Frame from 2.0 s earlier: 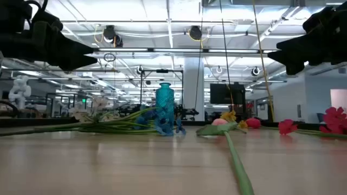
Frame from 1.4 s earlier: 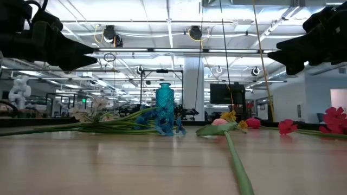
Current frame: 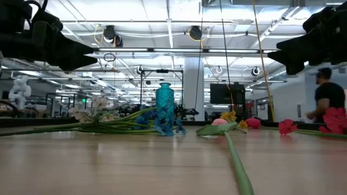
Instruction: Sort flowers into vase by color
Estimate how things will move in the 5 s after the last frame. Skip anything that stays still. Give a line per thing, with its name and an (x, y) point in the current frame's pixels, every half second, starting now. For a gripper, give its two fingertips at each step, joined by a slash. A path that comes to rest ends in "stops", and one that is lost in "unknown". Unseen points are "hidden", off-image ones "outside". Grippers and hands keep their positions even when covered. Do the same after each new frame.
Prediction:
robot's left gripper: (97, 62)/(92, 53) (97, 62)/(92, 53) (98, 56)/(93, 46) (98, 55)/(93, 43) (97, 54)/(98, 45) (99, 65)/(107, 56) (103, 68)/(117, 52) (111, 58)/(131, 41) (84, 85)/(112, 76) (73, 108)/(104, 100) (73, 125)/(105, 120)

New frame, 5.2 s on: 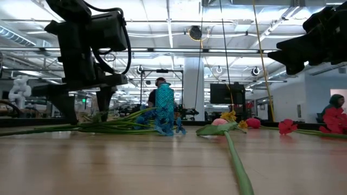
white flower sprig: (91, 113) (91, 114) (99, 101) (110, 74) (123, 43) (117, 21) (59, 16) (26, 16) hidden hidden hidden
robot's left gripper: (76, 126)/(103, 122) (87, 123)/(95, 122) (96, 116)/(97, 116) (113, 77)/(114, 77) (118, 59)/(119, 59) (132, 8)/(132, 7) outside outside outside outside outside

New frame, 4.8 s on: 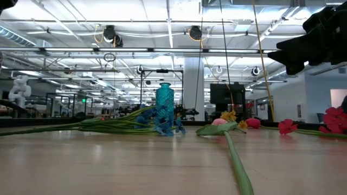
robot's left gripper: outside outside outside outside outside outside outside outside (32, 5)/outside (67, 52)/(62, 45) (70, 76)/(69, 70)

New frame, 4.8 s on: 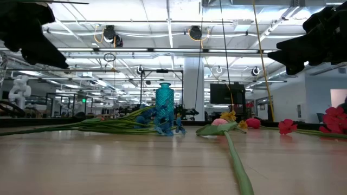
red tulip: (261, 125) (261, 125) (261, 125) (261, 125) (261, 125) (261, 125) (261, 125) (262, 125) (263, 112) (253, 67) (213, 24)
robot's left gripper: (68, 67)/(65, 60) (76, 79)/(75, 73) (90, 78)/(91, 73) stops
robot's right gripper: (276, 46)/(267, 55) (276, 46)/(267, 55) (276, 42)/(267, 50) (264, 37)/(264, 46) (247, 52)/(254, 54) (265, 106)/(273, 105) (276, 128)/(282, 126) (279, 137)/(281, 137) (277, 116)/(277, 116) (247, 63)/(247, 63) (204, 23)/(204, 23)

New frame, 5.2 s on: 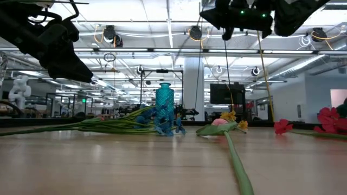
red tulip: (201, 19) (185, 30) (183, 34) (182, 35) (177, 36) (167, 48) (161, 54) (159, 55) (159, 61) (165, 66) (165, 66)
robot's right gripper: (199, 13)/(199, 13) (187, 21)/(187, 21) (184, 28)/(184, 28) (182, 33)/(182, 33) (178, 28)/(178, 28) (162, 45)/(162, 45) (161, 56)/(161, 56) (160, 55)/(162, 57) (177, 47)/(181, 50) (226, 75)/(230, 76) (259, 90)/(265, 91)

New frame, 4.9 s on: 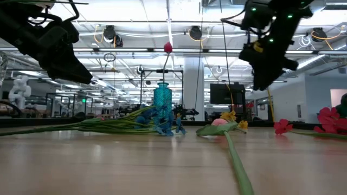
robot's left gripper: (90, 81)/(91, 77) (90, 81)/(92, 76) (91, 79)/(97, 75) (92, 82)/(98, 78) (92, 84)/(97, 79) (91, 84)/(95, 79) (87, 88)/(90, 84) (85, 94)/(88, 90) stops
robot's right gripper: (255, 91)/(261, 91) (263, 86)/(269, 88) (262, 87)/(268, 88) (262, 87)/(268, 88) (266, 87)/(272, 90) (296, 78)/(297, 78) outside outside outside outside outside

